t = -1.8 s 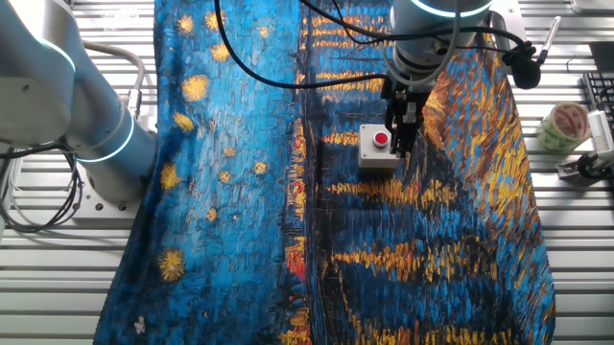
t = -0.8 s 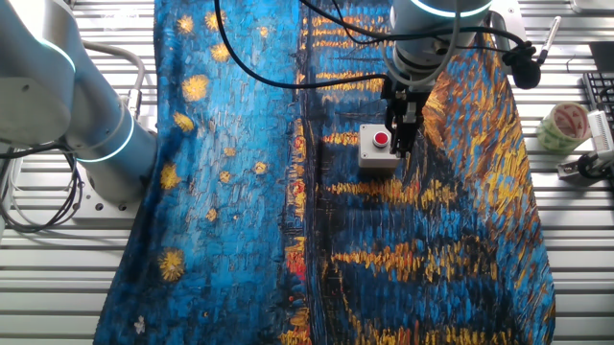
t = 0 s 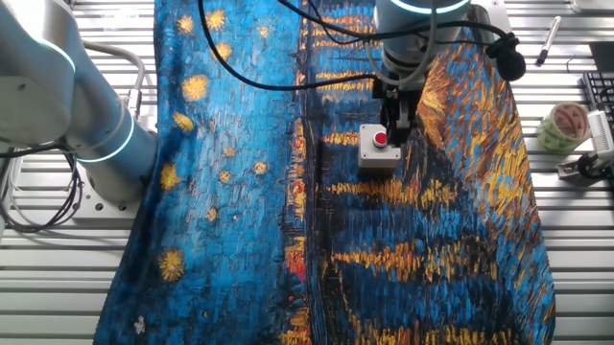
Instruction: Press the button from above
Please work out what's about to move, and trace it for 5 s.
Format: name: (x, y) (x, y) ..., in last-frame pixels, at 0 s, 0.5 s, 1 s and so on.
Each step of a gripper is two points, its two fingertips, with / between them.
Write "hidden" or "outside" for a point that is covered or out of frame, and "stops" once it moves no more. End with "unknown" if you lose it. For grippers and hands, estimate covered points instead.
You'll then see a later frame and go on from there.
gripper: (390, 116)/(392, 142) (392, 126)/(392, 131) (392, 128)/(392, 128) (385, 128)/(385, 128) (386, 128)/(386, 128) (385, 130)/(385, 130) (384, 132)/(384, 132) (384, 131)/(384, 131) stops

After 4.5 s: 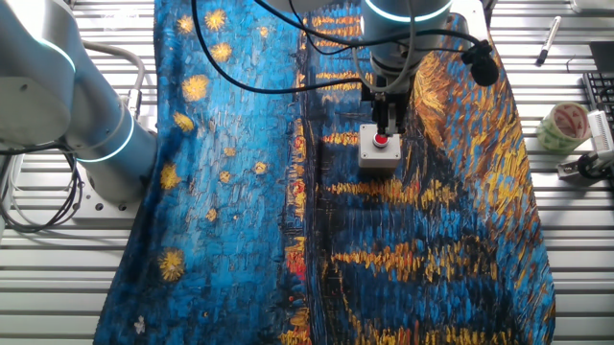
gripper: (384, 131)/(384, 131) (384, 126)/(384, 135) (384, 124)/(385, 137) (383, 116)/(386, 144) (382, 111)/(386, 148) (382, 103)/(387, 151) (382, 103)/(387, 152) (382, 107)/(386, 149) (383, 109)/(386, 148) (383, 113)/(386, 146) (383, 116)/(386, 145)

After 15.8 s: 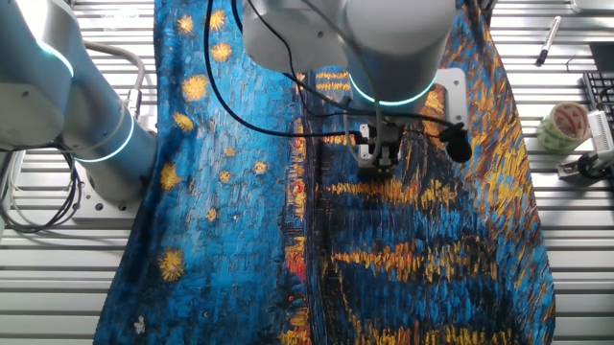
gripper: (383, 142)/(383, 162) (383, 138)/(385, 158) (383, 134)/(384, 154) (383, 119)/(384, 139) (380, 113)/(382, 134) (377, 113)/(379, 134) (379, 113)/(379, 134) (380, 105)/(378, 138) stops

